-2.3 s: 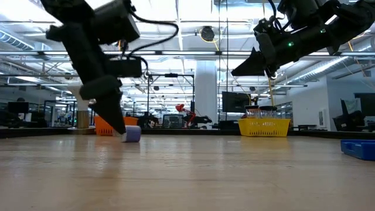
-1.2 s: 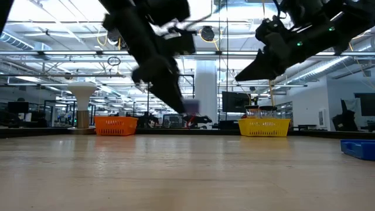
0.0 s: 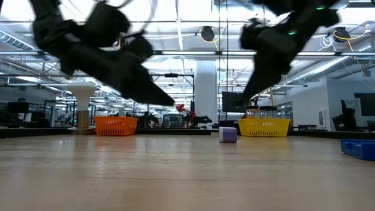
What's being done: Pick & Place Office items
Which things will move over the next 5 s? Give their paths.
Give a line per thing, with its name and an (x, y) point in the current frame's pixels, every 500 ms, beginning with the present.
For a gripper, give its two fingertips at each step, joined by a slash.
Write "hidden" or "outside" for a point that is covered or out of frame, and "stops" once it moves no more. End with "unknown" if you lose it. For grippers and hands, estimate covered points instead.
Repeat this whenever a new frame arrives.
purple jar with white lid: (228, 135) (228, 135) (228, 135) (228, 131) (227, 127) (226, 120) (223, 129) (220, 132) (215, 134) (203, 135) (199, 135)
robot's left gripper: (175, 104)/(175, 103) (150, 89)/(150, 89) (151, 88)/(150, 87) (151, 88)/(150, 87) (151, 88)/(151, 87) (151, 87)/(151, 86) (152, 87)/(151, 86) (152, 87)/(151, 86) (152, 87)/(151, 86) (152, 87)/(151, 86) (156, 81)/(156, 80)
robot's right gripper: (249, 94)/(249, 95) (225, 111)/(227, 111) (233, 132)/(234, 131) (233, 138)/(233, 137) (222, 107)/(223, 108) (229, 110)/(229, 111) (226, 116)/(226, 116) (225, 122)/(225, 122) (226, 123)/(225, 122) (222, 123)/(225, 124) (217, 134)/(222, 134)

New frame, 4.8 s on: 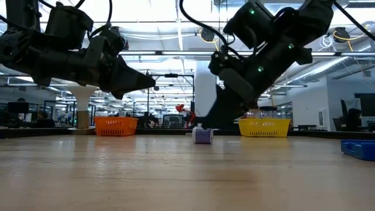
purple jar with white lid: (203, 135) (195, 135) (184, 135) (184, 135) (185, 135) (186, 131) (182, 115) (172, 93) (169, 87) (165, 87) (162, 90)
robot's left gripper: (154, 83)/(154, 82) (159, 93)/(159, 92) (156, 118)/(158, 108) (155, 120)/(156, 104) (155, 120)/(157, 104) (155, 120)/(157, 103) (158, 115)/(163, 95) (163, 103)/(167, 79) (167, 94)/(170, 69) (177, 94)/(181, 78) (174, 98)/(177, 86)
robot's right gripper: (212, 123)/(217, 125) (210, 133)/(213, 133) (206, 128)/(207, 127) (197, 118)/(196, 120) (197, 128)/(194, 128) (191, 140)/(190, 140) (181, 121)/(182, 117) (171, 95)/(173, 91) (168, 88)/(171, 85) (165, 91)/(167, 87) (175, 93)/(179, 86)

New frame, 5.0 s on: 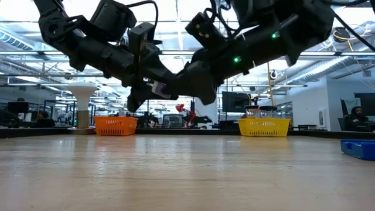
purple jar with white lid: (162, 90) (141, 105) (144, 120) (148, 134) (148, 134) (152, 134) (174, 134) (187, 134) stops
robot's left gripper: (174, 98)/(177, 86) (152, 118)/(154, 115) (154, 141)/(155, 141) (155, 142)/(156, 143) (131, 98)/(128, 97) (124, 135)/(124, 135) (169, 136)/(169, 136) (174, 125)/(174, 125) (151, 94)/(151, 94) (145, 95)/(145, 95) (145, 96)/(144, 95)
robot's right gripper: (175, 93)/(179, 86) (221, 81)/(222, 78) (230, 80)/(230, 80) (229, 79)/(229, 79) (229, 79)/(229, 78) (228, 78)/(228, 78) (228, 78)/(228, 77) (228, 80)/(228, 79) (215, 85)/(216, 85) (215, 102)/(219, 103) (196, 108)/(210, 113)

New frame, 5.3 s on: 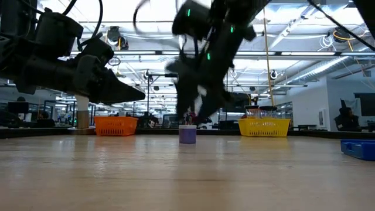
purple jar with white lid: (187, 134) (188, 134) (230, 101) hidden hidden hidden hidden hidden hidden hidden hidden
robot's right gripper: (188, 117)/(204, 121) (192, 138)/(203, 139) (218, 110)/(224, 112) (322, 57)/(323, 61) outside outside outside outside outside outside outside

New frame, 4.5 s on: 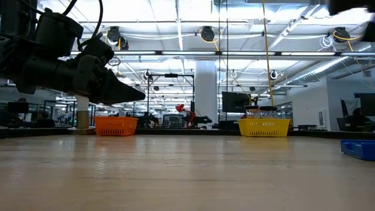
flat blue plastic case: (363, 150) (363, 150) (364, 150) (357, 149) (351, 148) (346, 148) (335, 146) (223, 121) (160, 133) (147, 136) (147, 137)
robot's left gripper: (145, 96)/(144, 96) (145, 96)/(144, 96) (145, 96)/(144, 96) (145, 96)/(144, 96) (145, 96)/(144, 95) (145, 96)/(144, 95) (134, 95)/(134, 95) (128, 85)/(128, 85) (127, 91)/(127, 91) (126, 94)/(126, 94) (143, 120)/(143, 120)
robot's right gripper: outside outside outside (316, 124)/(316, 124) (367, 119)/(341, 118) (371, 137)/(342, 136) (353, 138)/(339, 138) (213, 95)/(216, 98) (161, 128)/(163, 128) (156, 117)/(160, 116) (194, 99)/(194, 99)

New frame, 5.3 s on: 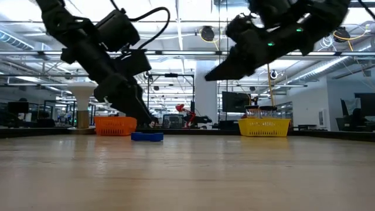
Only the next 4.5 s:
flat blue plastic case: (147, 137) (145, 137) (135, 123) (122, 113) (116, 115) (116, 120) hidden hidden hidden hidden
robot's left gripper: (152, 121)/(150, 122) (149, 134)/(143, 140) (146, 133)/(145, 136) (124, 100)/(129, 101) (121, 117)/(127, 117) (122, 116)/(131, 116) (132, 95)/(133, 94) (119, 78)/(119, 77) (112, 66)/(112, 66) (105, 61)/(105, 61)
robot's right gripper: (210, 79)/(210, 79) (214, 74)/(214, 74) (214, 74)/(214, 74) (214, 74)/(214, 74) (214, 74)/(214, 74) (214, 74)/(214, 74) (230, 73)/(230, 73) (273, 71)/(273, 71) (286, 76)/(286, 76) (286, 77)/(286, 77)

